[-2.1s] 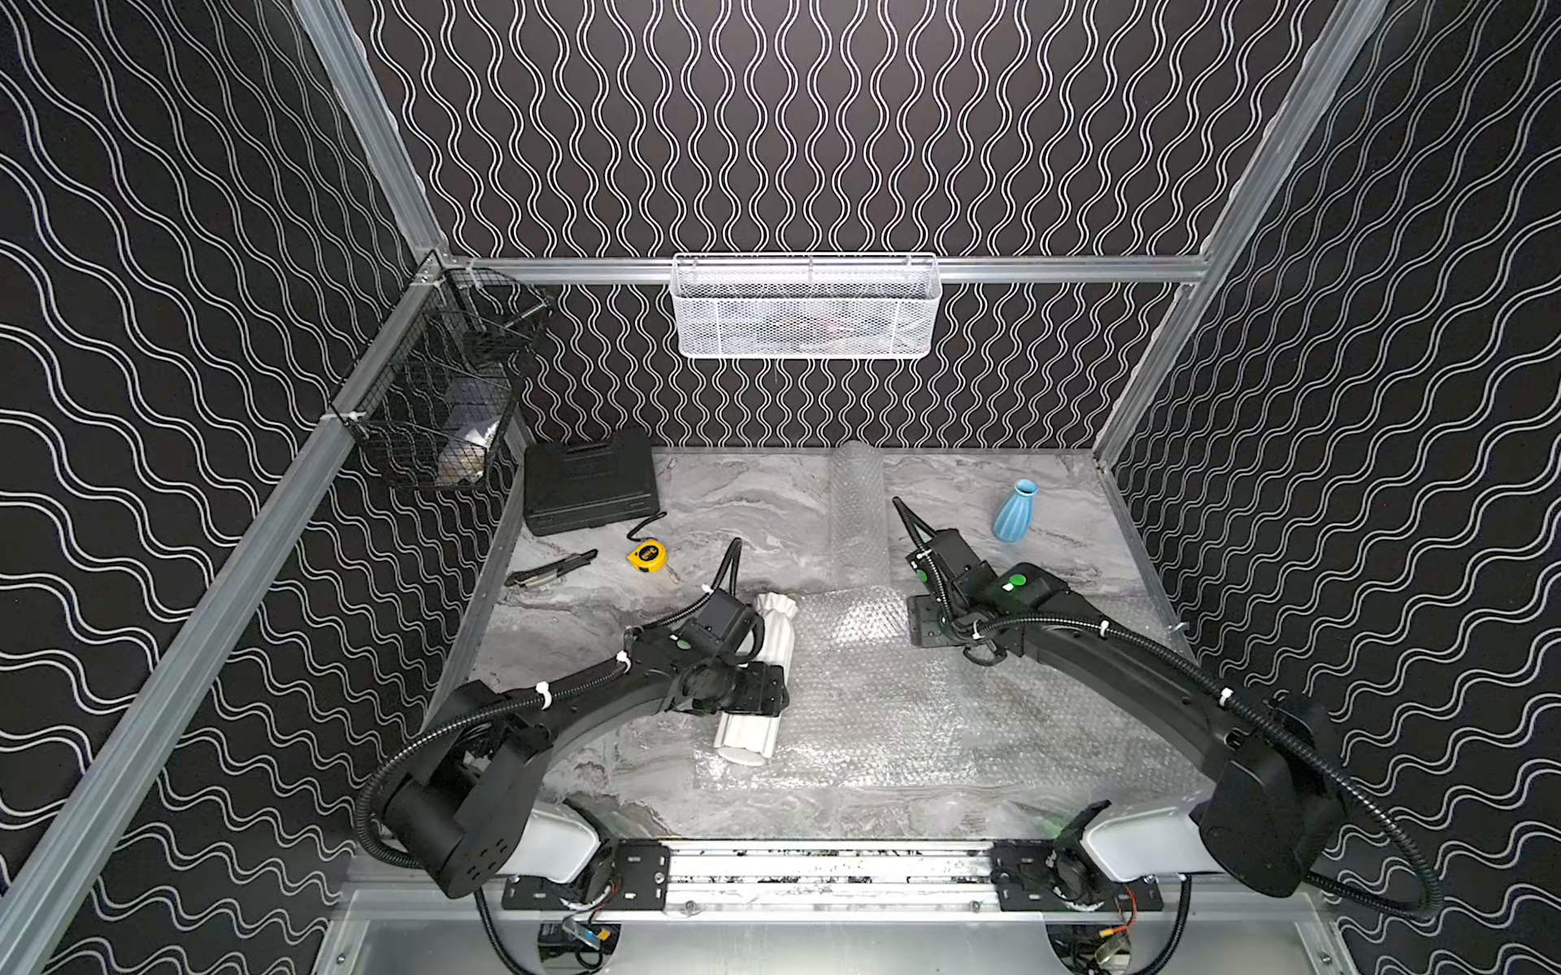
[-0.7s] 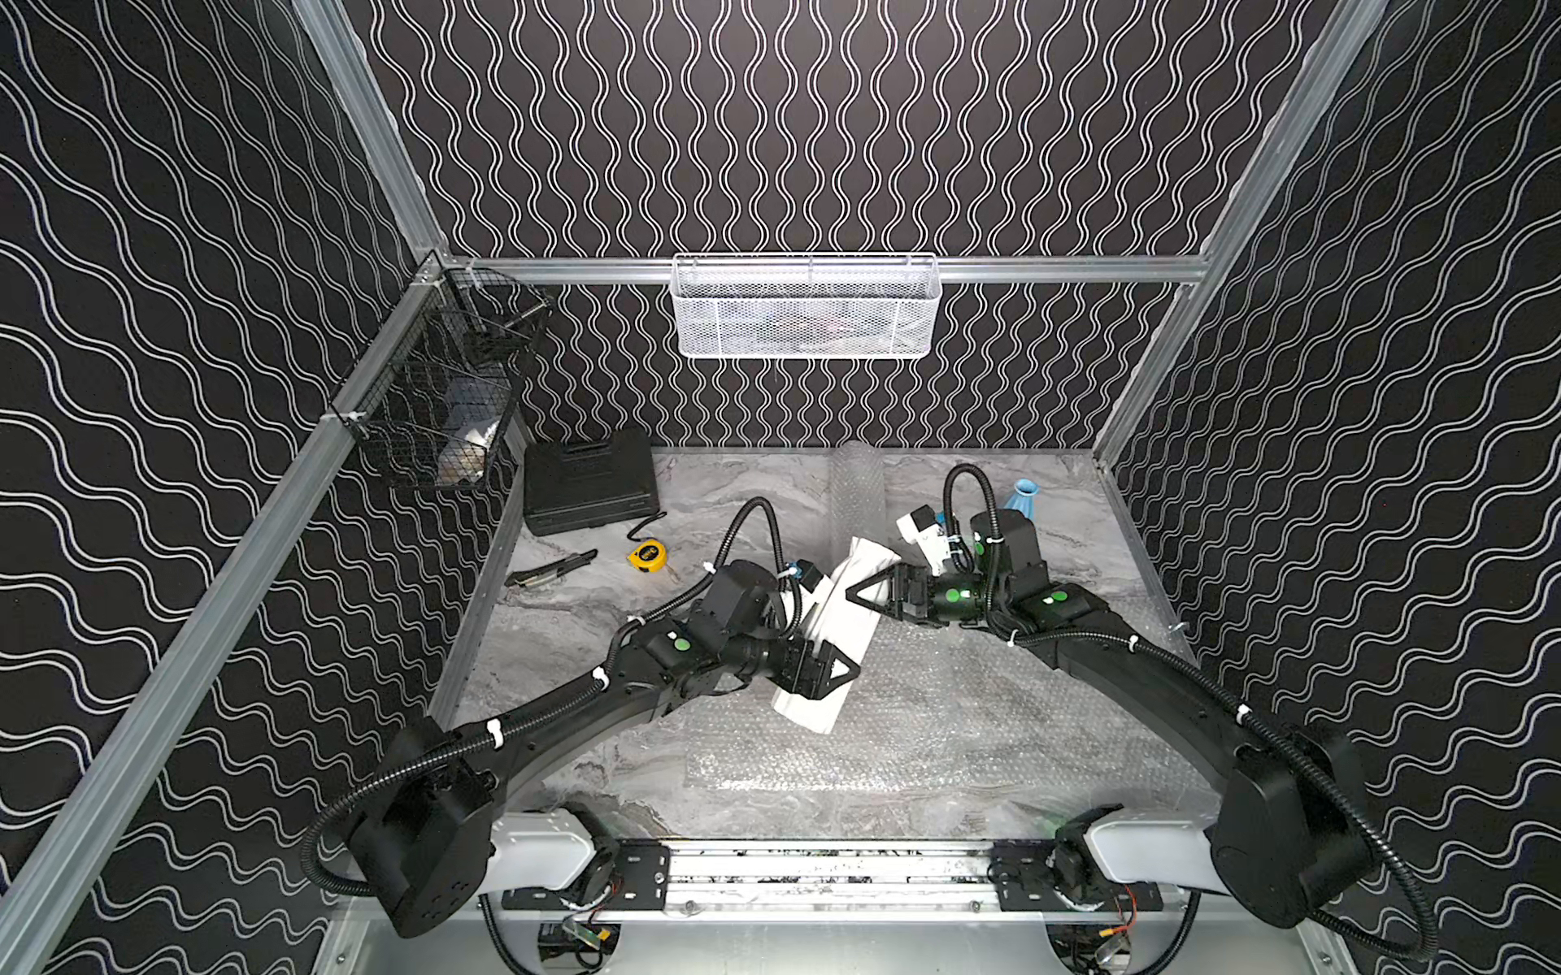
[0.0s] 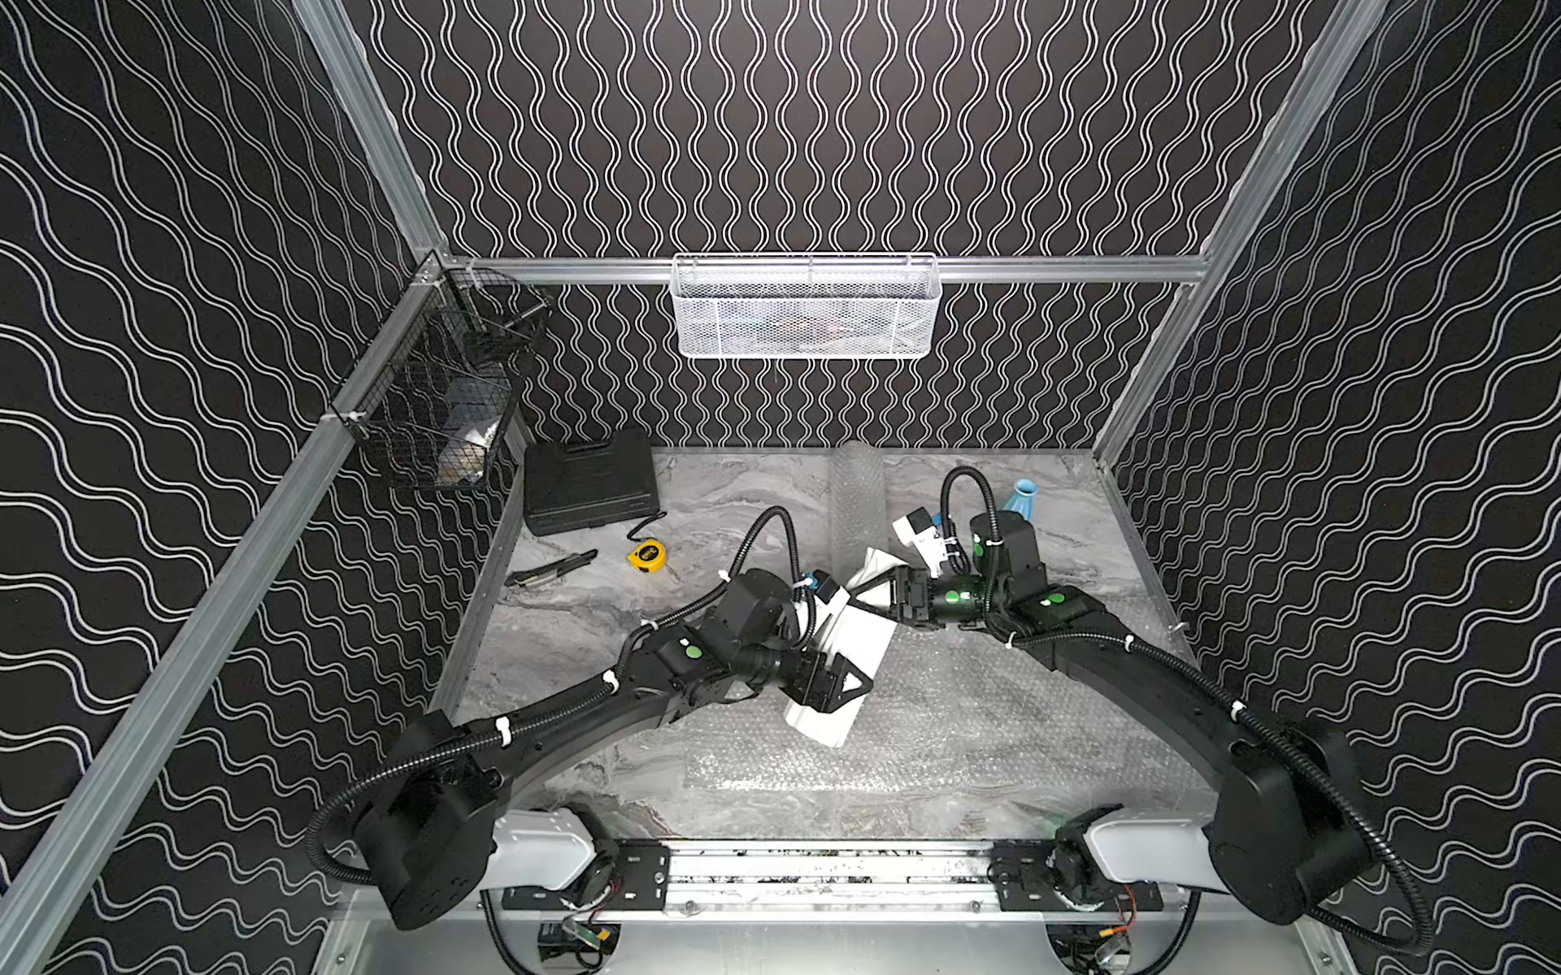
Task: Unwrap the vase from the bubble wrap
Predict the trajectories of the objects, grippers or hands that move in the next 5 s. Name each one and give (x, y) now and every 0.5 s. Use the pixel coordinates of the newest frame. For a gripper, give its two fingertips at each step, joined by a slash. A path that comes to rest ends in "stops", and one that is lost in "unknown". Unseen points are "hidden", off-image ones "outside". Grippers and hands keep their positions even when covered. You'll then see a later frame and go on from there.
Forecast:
white ribbed vase: (849, 648) (855, 645) (867, 634) (898, 605) (931, 571) (954, 532) (964, 502) (968, 487) stops
robot's left gripper: (834, 661)/(871, 686) (833, 660)/(872, 686) (815, 641)/(863, 674) (750, 616)/(809, 649) (718, 619)/(778, 651) stops
robot's right gripper: (846, 599)/(867, 606) (850, 598)/(868, 605) (865, 585)/(886, 592) (894, 561)/(923, 566) (927, 539)/(967, 542) (944, 497)/(989, 500) (956, 469)/(1002, 473) (960, 453)/(1004, 458) stops

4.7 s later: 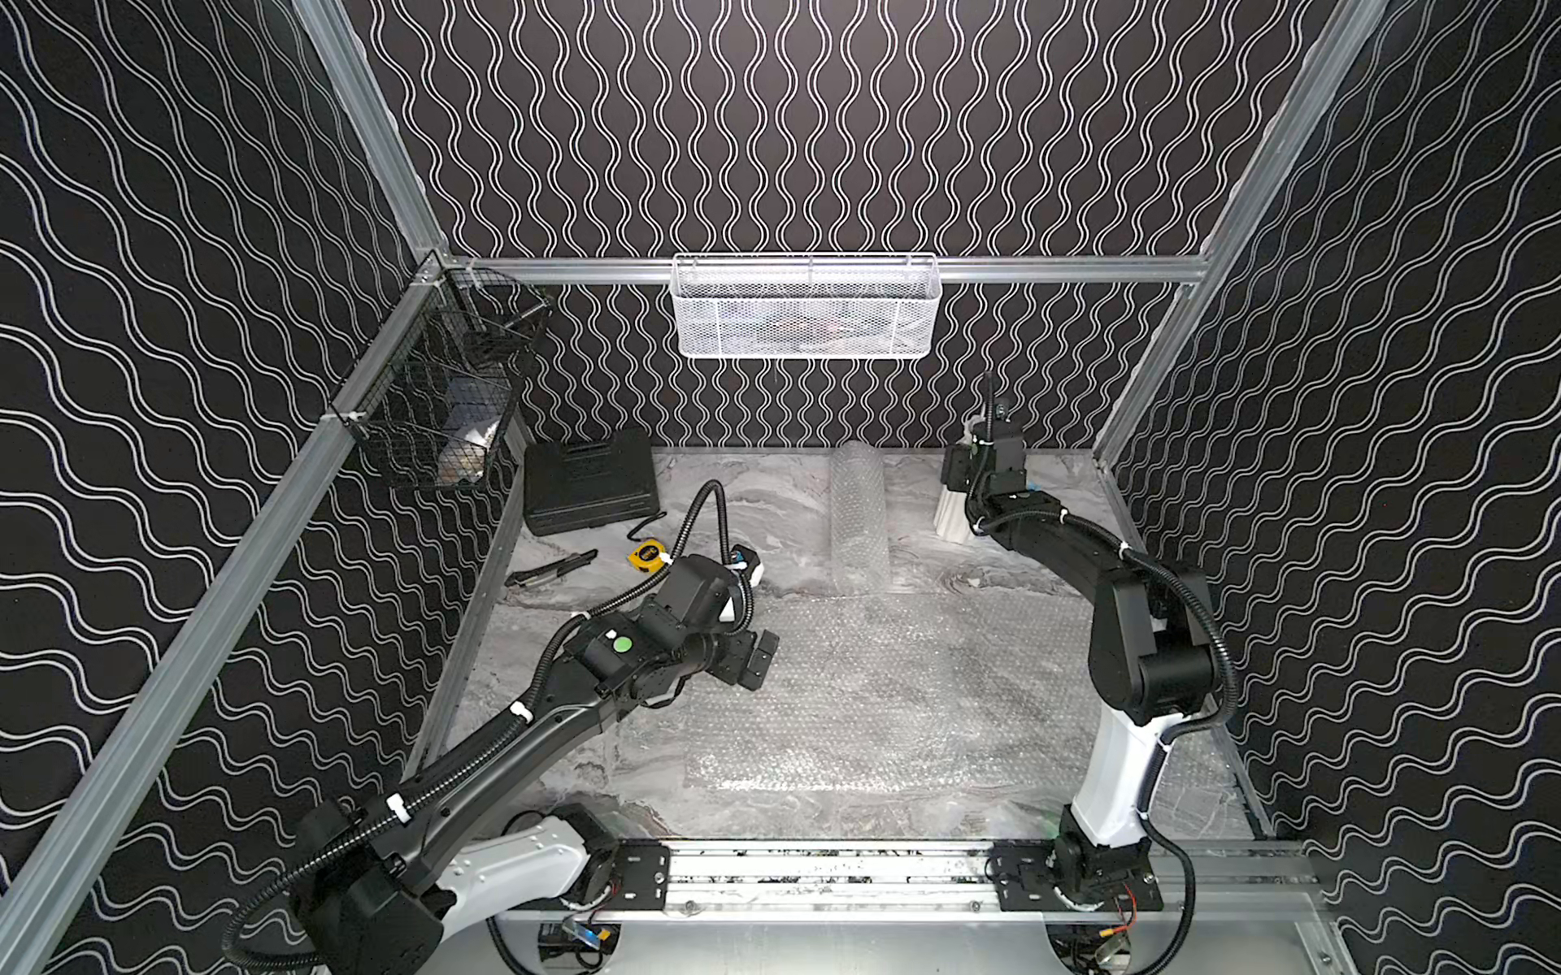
bubble wrap sheet: (859, 690) (859, 690) (859, 690) (859, 690) (859, 690) (859, 690) (861, 690) (873, 690) (944, 675) (1017, 675) (1052, 688)
robot's right gripper: (957, 451)/(1001, 456) (956, 450)/(1010, 457) (969, 444)/(1029, 453) (966, 513)/(1026, 524) (954, 629)/(994, 644) (943, 669)/(964, 680) (940, 679)/(946, 682) (955, 654)/(956, 655) (1024, 624)/(1025, 624) (1110, 628)/(1112, 629) (1141, 641)/(1173, 665)

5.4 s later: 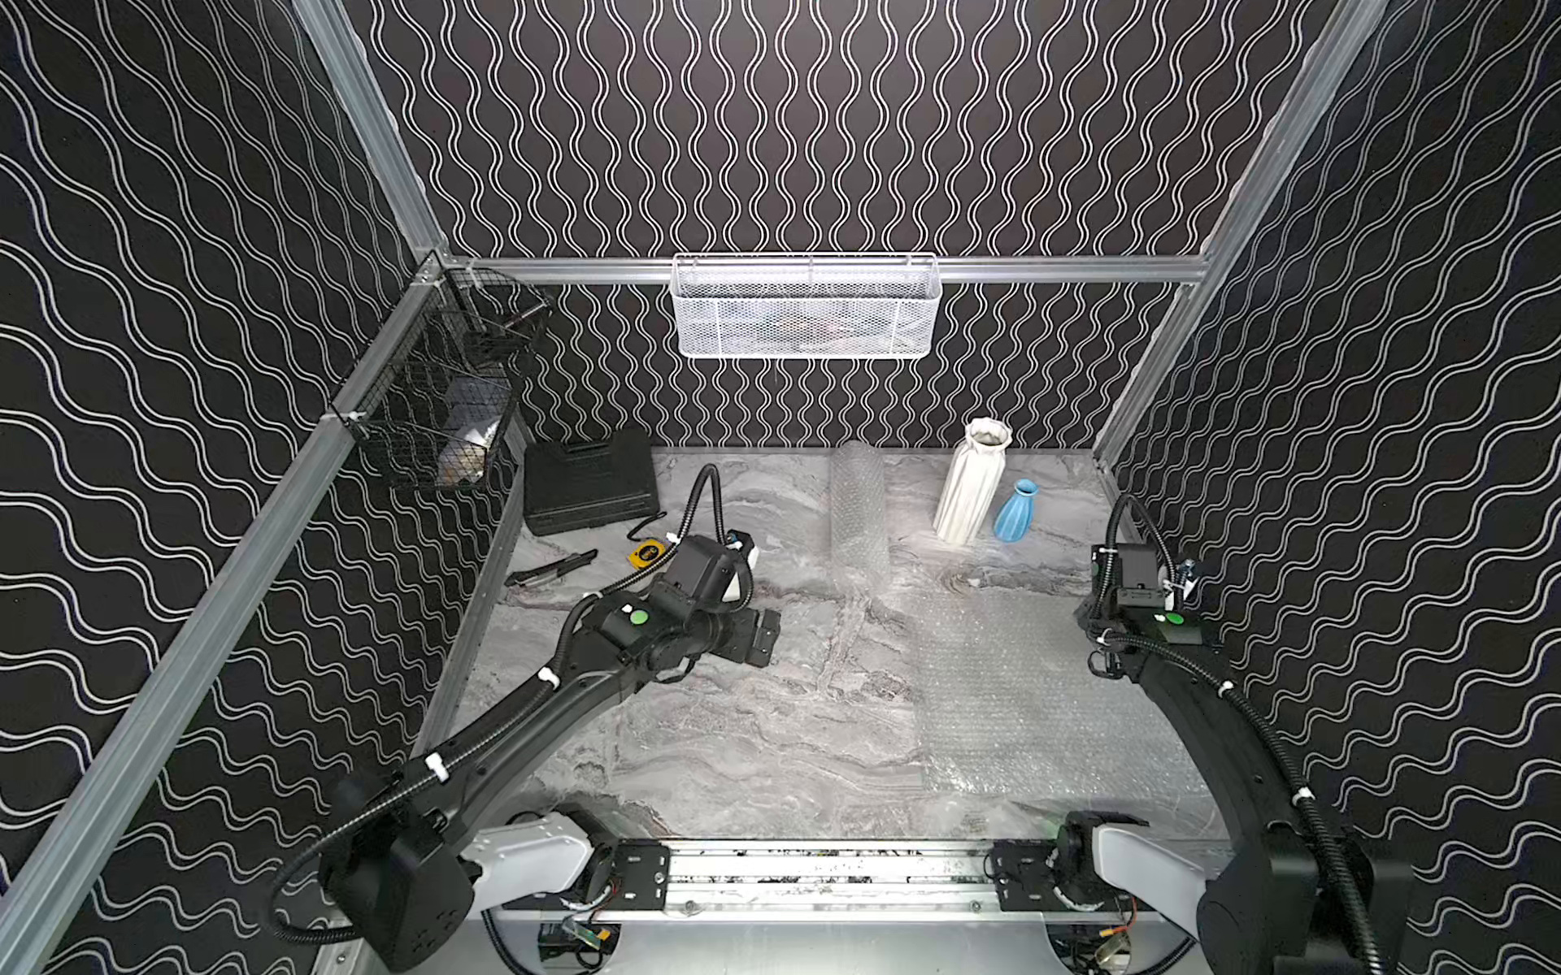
bubble wrap sheet: (859, 517) (859, 517) (859, 517) (859, 517) (839, 542) (801, 591) (801, 640) (803, 646) (805, 646) stops
robot's left gripper: (717, 611)/(778, 631) (781, 547)/(835, 549) (821, 517)/(864, 512) (834, 520)/(874, 513) (819, 549)/(855, 542) (774, 601)/(814, 591) (777, 663)/(822, 652) (773, 649)/(819, 639) (724, 634)/(766, 618) (742, 643)/(777, 623) (773, 644)/(805, 624)
robot's right gripper: (1109, 611)/(1165, 651) (1019, 609)/(1068, 641) (988, 609)/(1031, 641) (976, 609)/(1019, 643) (966, 616)/(1009, 648) (942, 626)/(986, 653) (879, 627)/(924, 644) (839, 631)/(876, 641) (818, 631)/(852, 639) (825, 632)/(860, 639) (840, 633)/(878, 640)

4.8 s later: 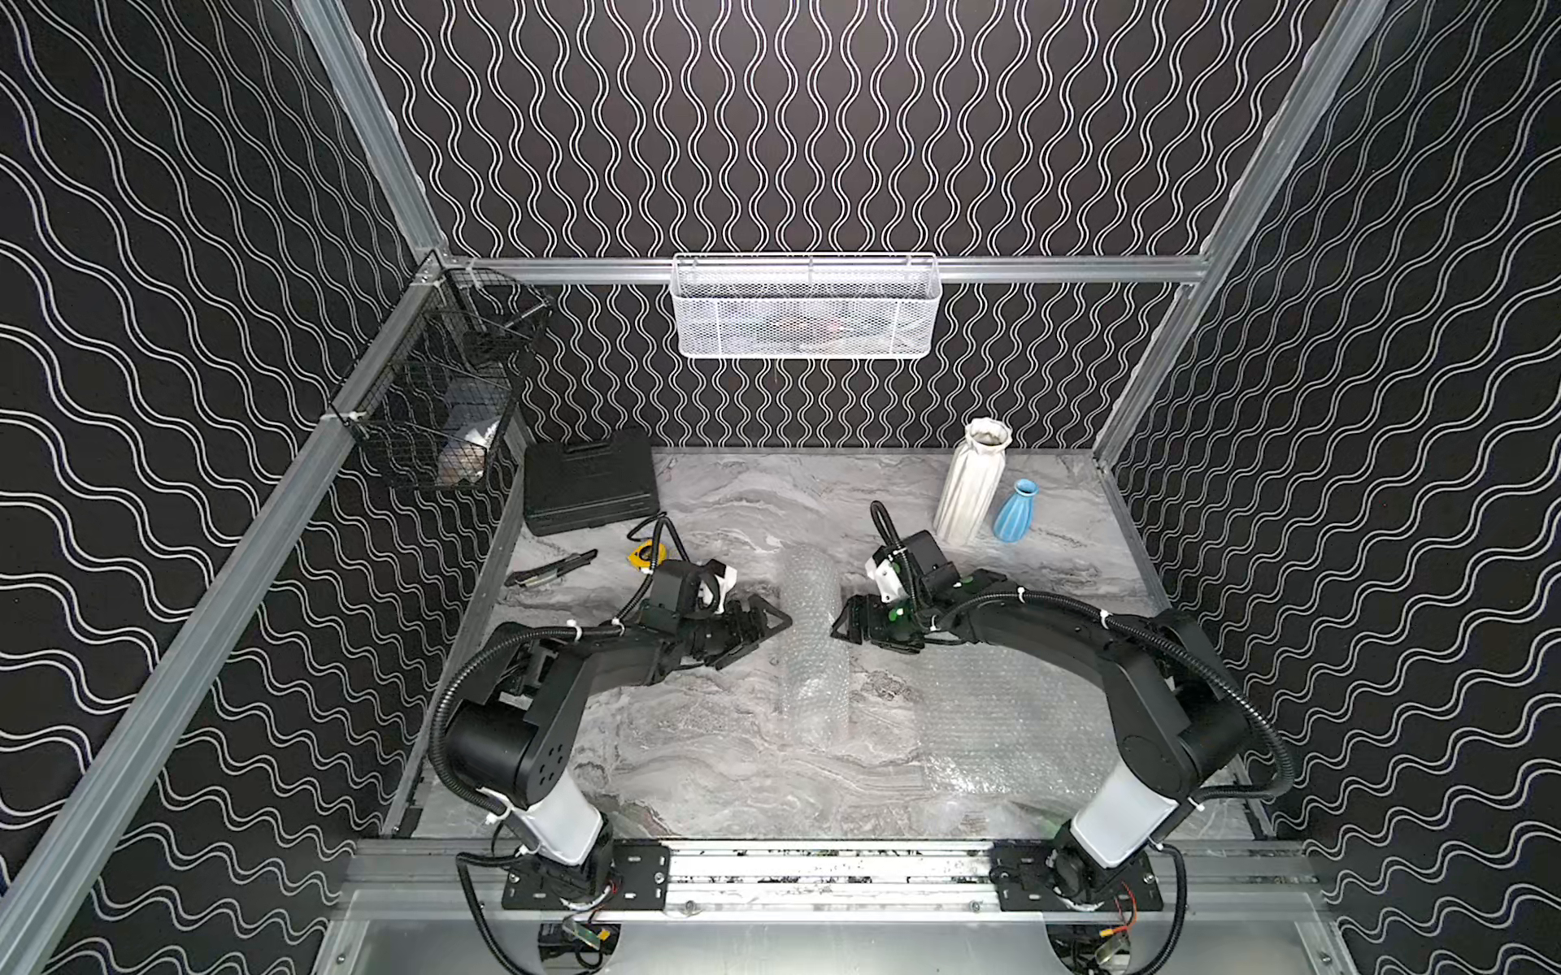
robot's left gripper: (759, 643)/(790, 621) (790, 641)/(822, 624) (798, 640)/(835, 631) (800, 643)/(839, 636) stops
robot's right gripper: (835, 632)/(871, 639) (847, 634)/(886, 641) (853, 627)/(896, 632) (845, 650)/(878, 651) (844, 660)/(869, 659) (852, 663)/(870, 661) (856, 668)/(874, 666) (861, 674)/(878, 672) (861, 685)/(878, 682) (862, 692)/(866, 692) (861, 696)/(862, 695)

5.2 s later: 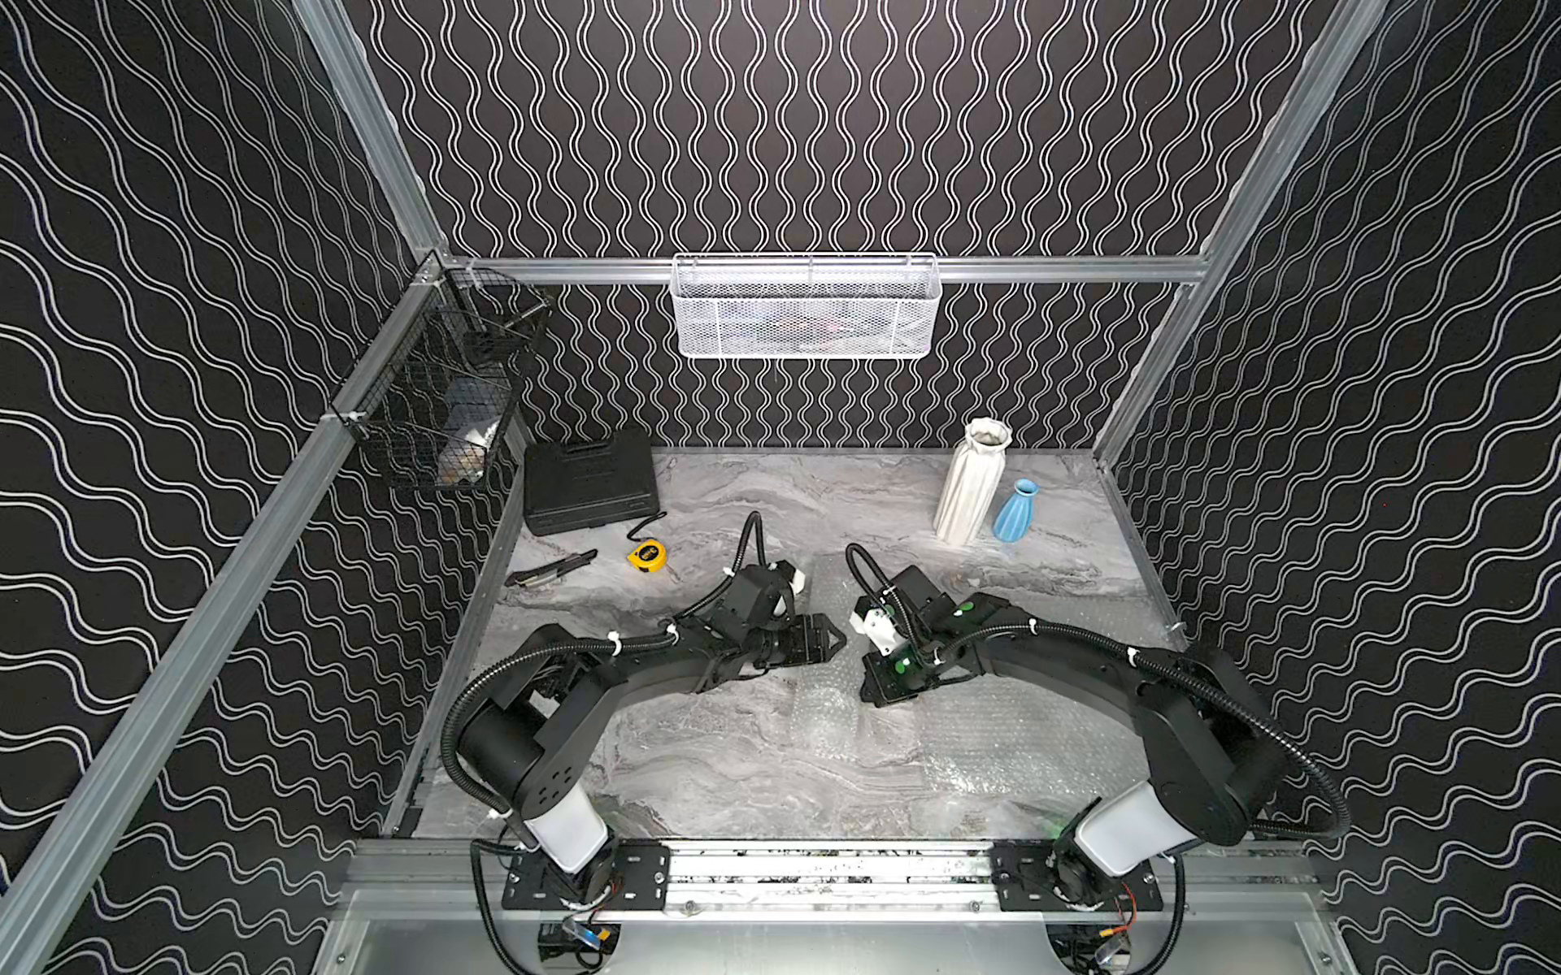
bubble wrap sheet: (829, 651) (831, 653) (840, 661) (844, 665) (844, 665) (842, 665) (846, 668) (856, 670) (864, 672) stops
robot's left gripper: (807, 647)/(844, 642) (806, 648)/(843, 642) (800, 656)/(837, 650) (787, 660)/(825, 653) (784, 662)/(822, 654) (786, 664)/(823, 656) (777, 669)/(821, 662) (784, 676)/(826, 670) (787, 661)/(827, 657) stops
robot's right gripper: (863, 699)/(864, 698) (860, 694)/(876, 690) (882, 656)/(916, 660) (881, 663)/(901, 668) (882, 666)/(903, 671) (877, 668)/(882, 670) (878, 636)/(879, 636) (886, 627)/(887, 628) (894, 631)/(901, 632) (900, 648)/(923, 654) (901, 656)/(915, 660)

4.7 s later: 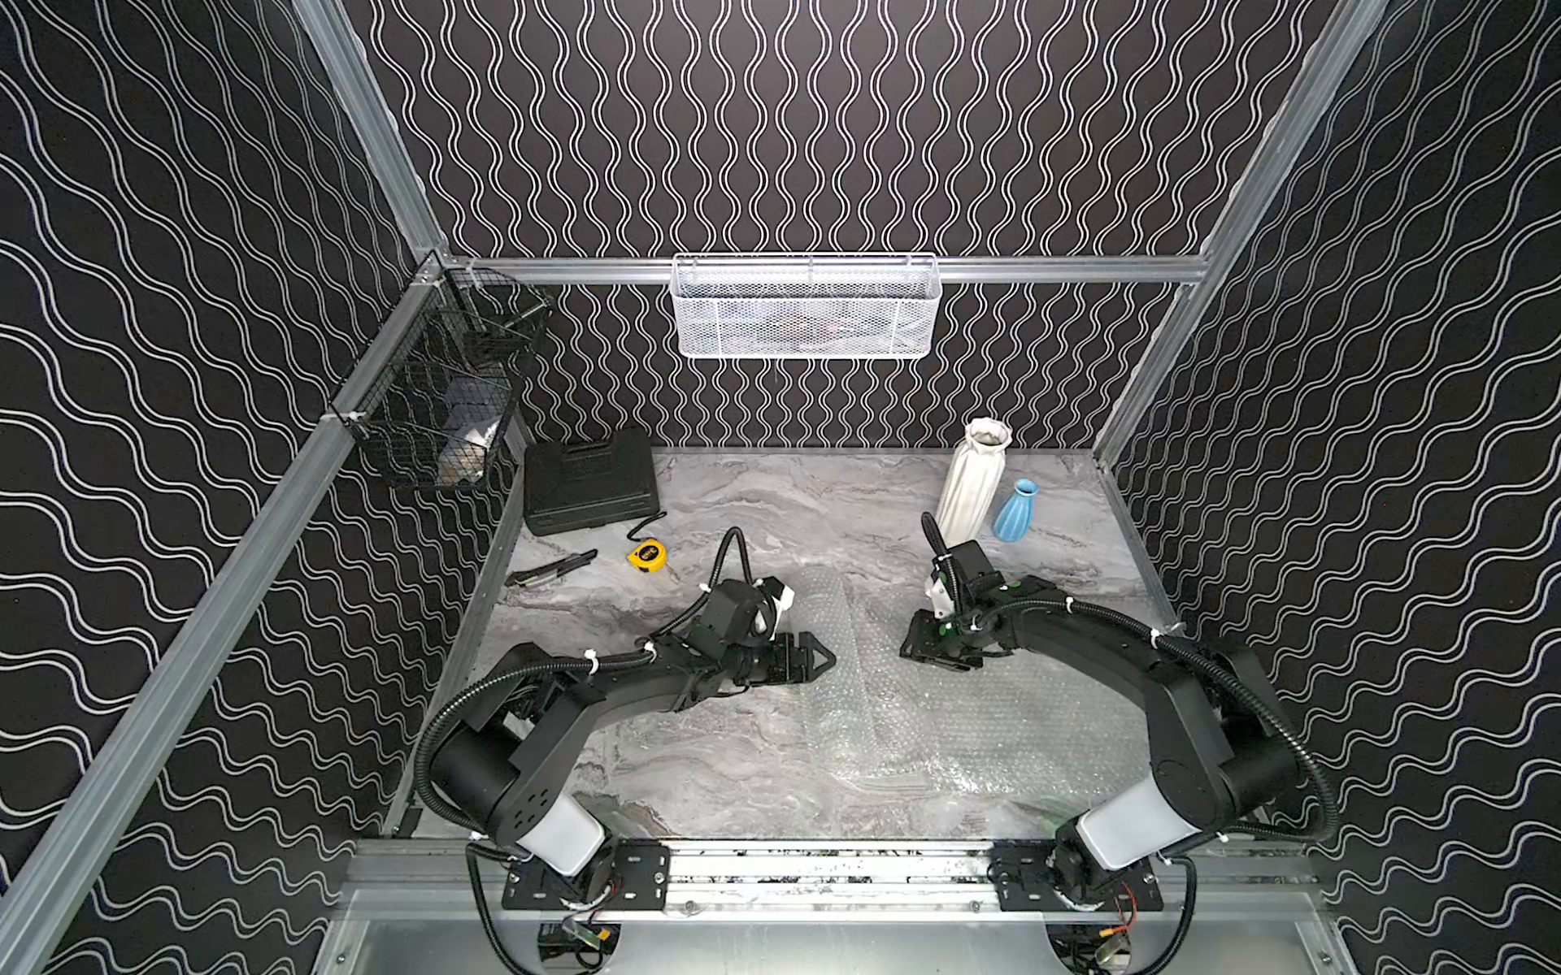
robot's left gripper: (796, 665)/(833, 661) (794, 664)/(831, 662) (793, 664)/(829, 662) (791, 663)/(828, 661) (780, 665)/(820, 663) (777, 660)/(820, 659) (776, 664)/(817, 659) (760, 658)/(804, 654) (754, 663)/(798, 659) (738, 647)/(786, 646) (731, 644)/(780, 644)
robot's right gripper: (903, 653)/(926, 659) (897, 658)/(909, 662) (887, 666)/(898, 669) (889, 664)/(890, 664) (890, 651)/(891, 652) (895, 638)/(896, 638) (899, 630)/(900, 630) stops

